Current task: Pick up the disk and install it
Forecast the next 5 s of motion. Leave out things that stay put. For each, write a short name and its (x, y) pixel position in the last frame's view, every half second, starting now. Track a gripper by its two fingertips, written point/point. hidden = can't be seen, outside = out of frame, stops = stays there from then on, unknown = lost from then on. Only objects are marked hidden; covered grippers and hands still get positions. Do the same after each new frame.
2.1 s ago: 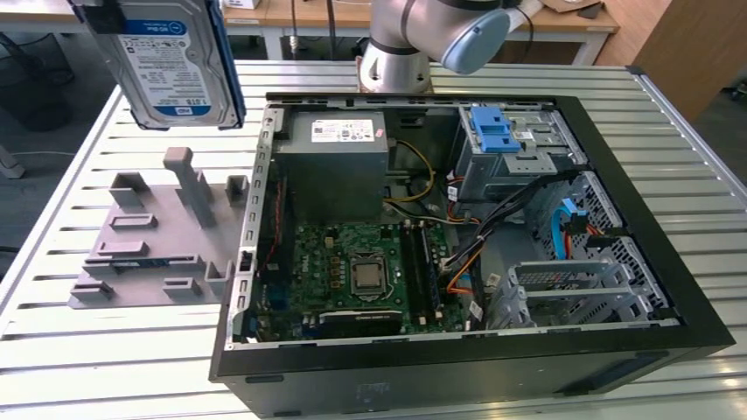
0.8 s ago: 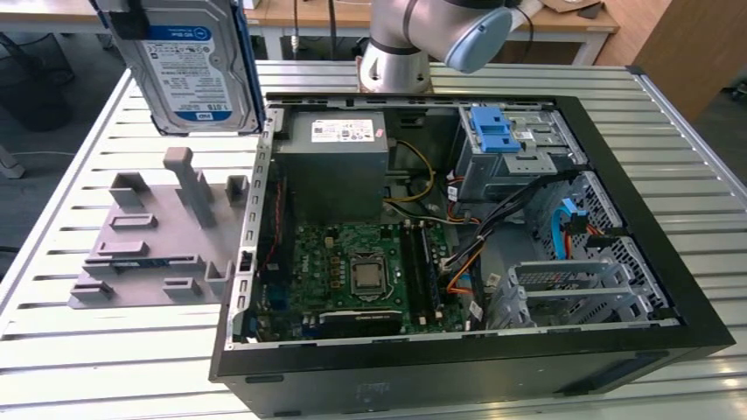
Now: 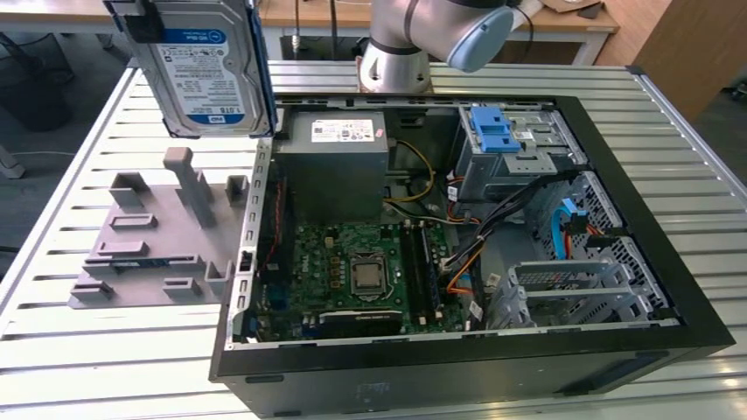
hard disk in blue caddy: (201, 64) (210, 67) (219, 69) (229, 70) (239, 72) (250, 73) (263, 75) (273, 76) (282, 77) (291, 78) (302, 79)
gripper: (163, 24)/(154, 40) (172, 26)/(163, 42) (181, 28)/(173, 44) (191, 30)/(184, 46) (202, 31)/(195, 47) (213, 33)/(206, 49) (224, 34)/(217, 51) (235, 36)/(229, 52) (245, 37)/(241, 54) (257, 39)/(252, 55) (268, 40)/(264, 57)

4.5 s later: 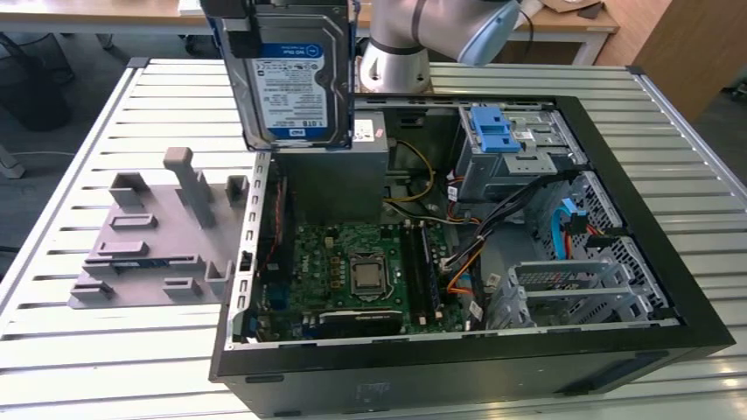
hard disk in blue caddy: (291, 78) (302, 79) (313, 80) (325, 80) (337, 81) (348, 82) (360, 83) (370, 84) (378, 85) (386, 85) (395, 85)
gripper: (257, 39)/(252, 55) (268, 40)/(264, 57) (278, 42)/(275, 58) (289, 43)/(287, 60) (300, 44)/(298, 61) (311, 46)/(310, 63) (323, 47)/(323, 64) (335, 49)/(336, 66) (342, 50)/(342, 67) (349, 50)/(349, 67) (362, 51)/(362, 68)

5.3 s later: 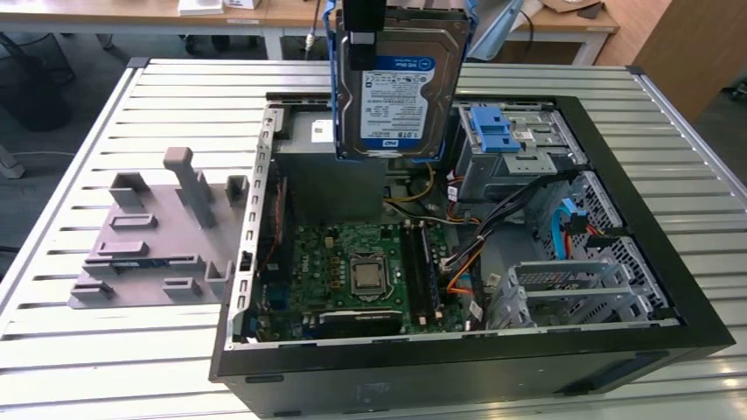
hard disk in blue caddy: (397, 85) (397, 85) (397, 85) (397, 86) (397, 86) (398, 89) (400, 96) (401, 103) (403, 108) (409, 112) (417, 116)
gripper: (362, 51)/(363, 68) (362, 51)/(363, 68) (362, 50)/(363, 67) (362, 49)/(363, 66) (362, 51)/(363, 69) (363, 55)/(364, 73) (364, 61)/(364, 80) (364, 68)/(365, 88) (365, 74)/(366, 95) (371, 76)/(372, 96) (385, 77)/(387, 98)

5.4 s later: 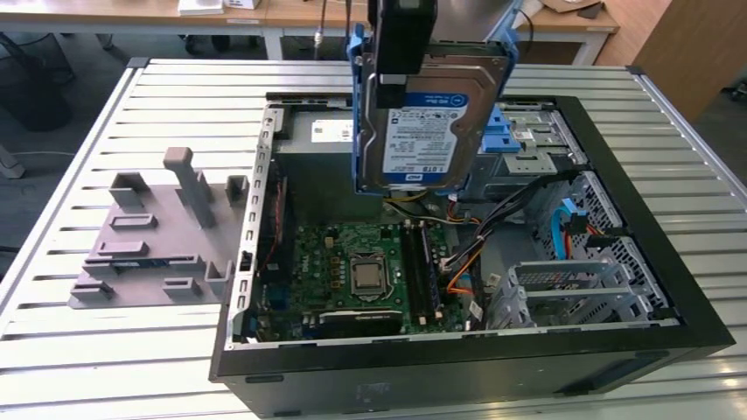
hard disk in blue caddy: (424, 119) (429, 130) (442, 138) (460, 141) (471, 146) (478, 153) (485, 164) (499, 171) (513, 175) (525, 182) (536, 189)
gripper: (388, 81)/(390, 103) (390, 92)/(392, 115) (395, 101)/(397, 125) (417, 104)/(421, 127) (432, 107)/(437, 131) (436, 115)/(441, 140) (440, 125)/(446, 152) (454, 131)/(460, 158) (471, 134)/(479, 161) (477, 143)/(486, 171) (493, 149)/(502, 177)

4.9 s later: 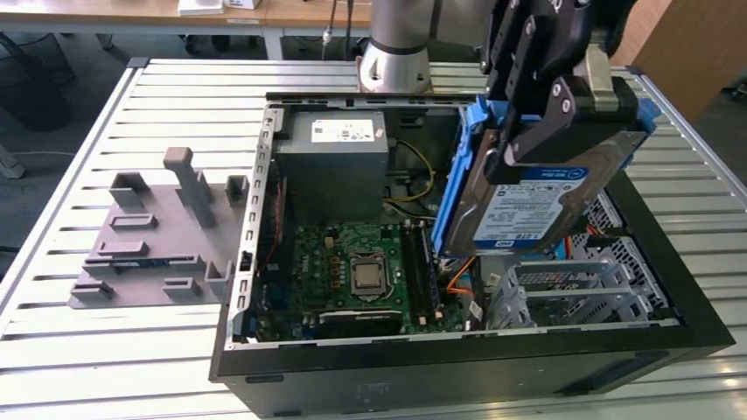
hard disk in blue caddy: (533, 188) (546, 194) (549, 196) (557, 198) (566, 201) (575, 206) (579, 211) (587, 214) (595, 216) (603, 218) (611, 220)
gripper: (489, 148)/(499, 176) (503, 154)/(513, 183) (506, 156)/(517, 185) (509, 157)/(520, 185) (523, 159)/(534, 188) (534, 165)/(545, 194) (537, 171)/(549, 199) (543, 174)/(555, 202) (558, 176)/(571, 204) (568, 176)/(582, 204) (576, 178)/(590, 206)

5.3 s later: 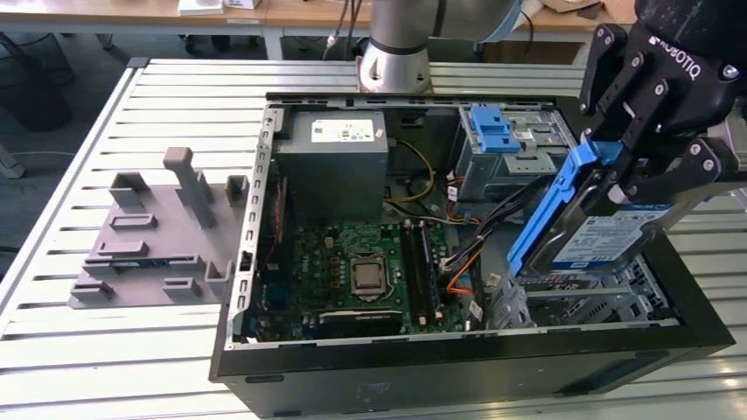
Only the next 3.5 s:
hard disk in blue caddy: (616, 220) (621, 223) (623, 226) (622, 229) (621, 231) (619, 233) (617, 237) (615, 240)
gripper: (580, 180)/(594, 207) (586, 182)/(601, 210) (590, 185)/(604, 212) (589, 188)/(603, 215) (588, 191)/(602, 218) (588, 193)/(602, 220) (587, 197)/(600, 224) (585, 200)/(598, 227)

